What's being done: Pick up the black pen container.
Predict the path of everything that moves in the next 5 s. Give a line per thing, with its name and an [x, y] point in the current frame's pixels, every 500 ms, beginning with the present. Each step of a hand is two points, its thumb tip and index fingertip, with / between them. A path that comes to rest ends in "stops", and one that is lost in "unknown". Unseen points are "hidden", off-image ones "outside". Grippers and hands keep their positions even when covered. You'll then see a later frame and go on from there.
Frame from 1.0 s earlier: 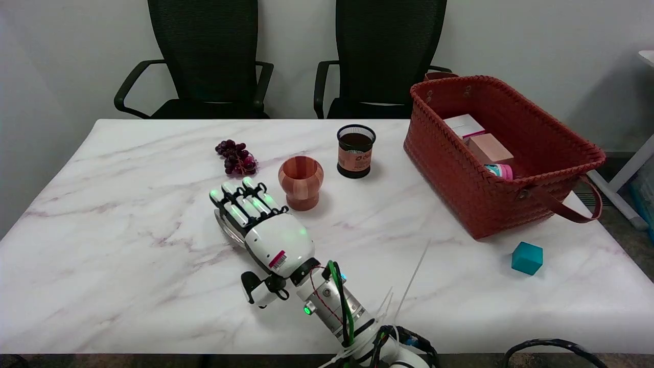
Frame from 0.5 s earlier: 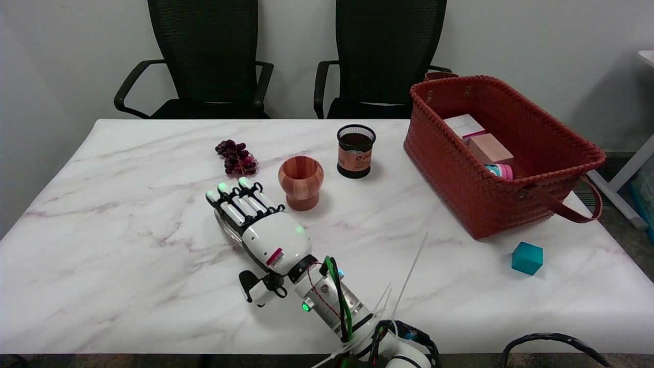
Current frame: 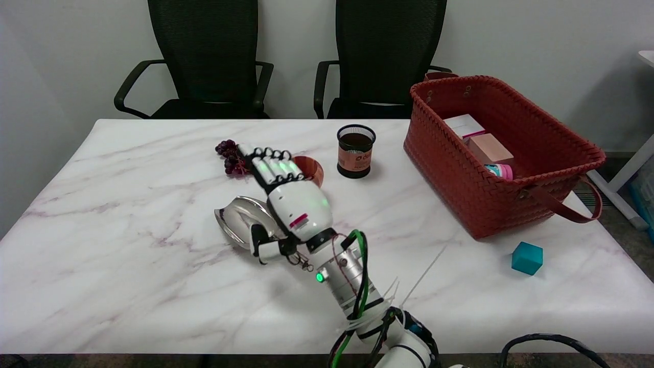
red woven basket: [498, 156] [498, 156] [496, 156] [497, 159] [502, 170] [502, 170] [504, 170] [507, 167] [510, 164] stops
white and pink box: [462, 134] [462, 134] [462, 134] [468, 139] [487, 154] [487, 154] [492, 154] hidden hidden hidden hidden
tan block: [488, 154] [488, 154] [488, 154] [492, 161] [504, 179] [504, 179] [505, 179] [509, 177] [513, 175] stops
small bottle with pink cap: [497, 173] [497, 173] [495, 173] [488, 178] [474, 188] [474, 188] [474, 187] [479, 184] [484, 180] [488, 177] [488, 177]
left hand (white robot hand): [255, 227]/[240, 148] [264, 205]/[300, 103] [289, 159]/[347, 82] [306, 134]/[367, 76] [316, 124]/[371, 81] [324, 119]/[375, 89] [328, 132]/[379, 100] [328, 139]/[377, 109] [327, 147]/[376, 117] [327, 154]/[374, 126] [329, 151]/[374, 127]
hand (human hand) on the right: outside outside outside [561, 181]/[559, 189] outside [515, 140]/[488, 125] [499, 157]/[483, 134] outside outside outside outside

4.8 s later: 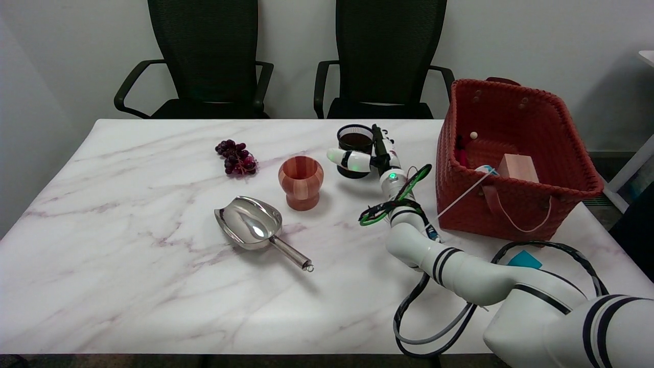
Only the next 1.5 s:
left hand (white robot hand): [328, 153]/[374, 127] [330, 148]/[373, 128] [331, 140]/[349, 131] [330, 131]/[348, 123]

